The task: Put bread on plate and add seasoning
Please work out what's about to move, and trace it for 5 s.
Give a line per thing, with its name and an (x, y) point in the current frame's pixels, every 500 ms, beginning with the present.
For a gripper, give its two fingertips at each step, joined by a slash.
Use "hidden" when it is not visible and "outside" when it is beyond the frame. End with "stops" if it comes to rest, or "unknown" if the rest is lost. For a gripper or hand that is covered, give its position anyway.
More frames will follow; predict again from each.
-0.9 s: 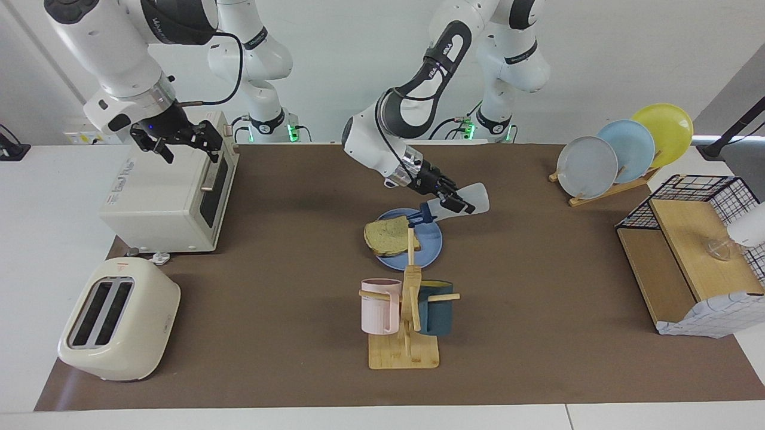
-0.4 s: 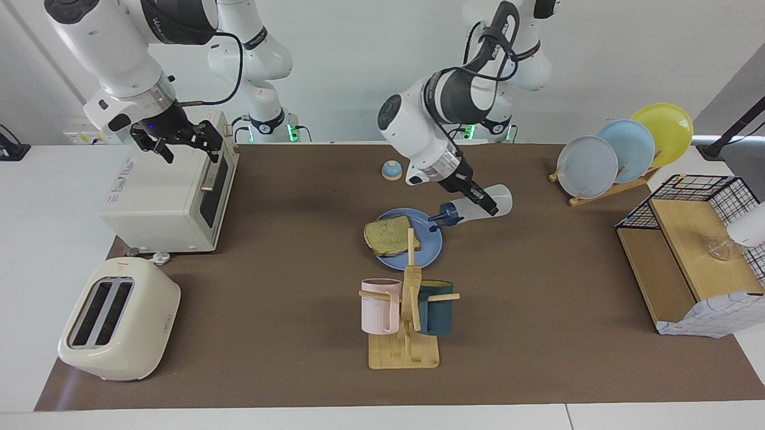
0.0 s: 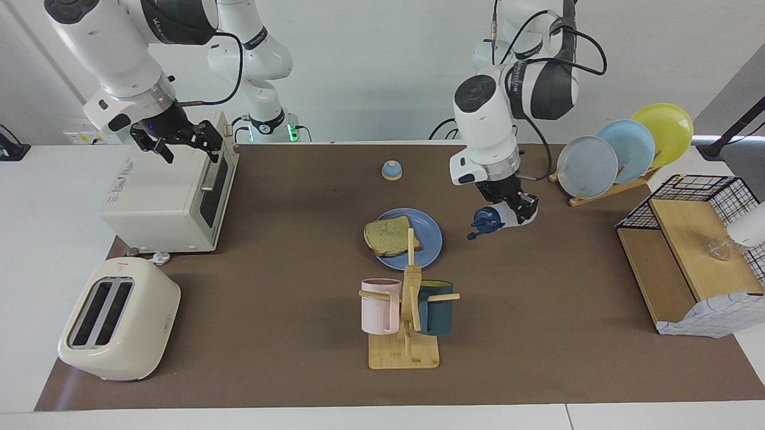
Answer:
seasoning bottle with blue cap: (504, 216) (526, 233) (520, 248) (516, 251) (507, 261) stops
robot's left gripper: (506, 213)/(522, 221) (516, 238)/(537, 244) (507, 258)/(527, 260) (503, 259)/(521, 261) (492, 274)/(510, 276) (492, 277)/(509, 279) (493, 277)/(509, 279) (485, 272)/(519, 276) (485, 268)/(518, 272) (485, 250)/(518, 255) (478, 230)/(511, 236)

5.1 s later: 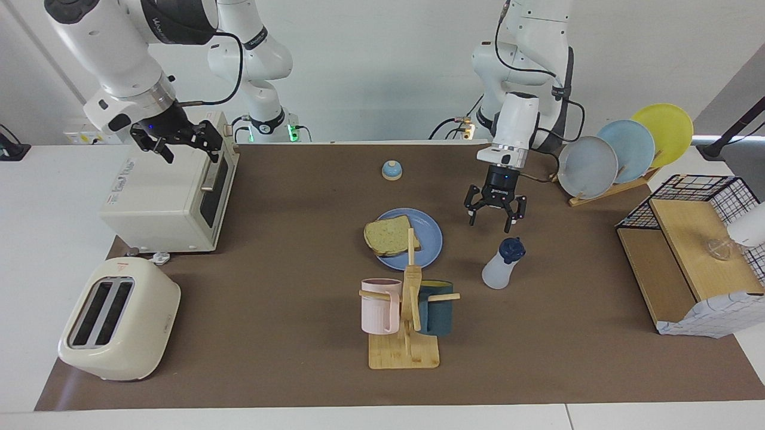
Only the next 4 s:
robot's left gripper: (474, 226)/(506, 233) (455, 198)/(488, 206) (465, 179)/(501, 185) (490, 172)/(528, 173) (534, 175)/(575, 171) (568, 180)/(606, 171) (560, 179)/(599, 173) (544, 173)/(582, 170) (542, 176)/(580, 173)

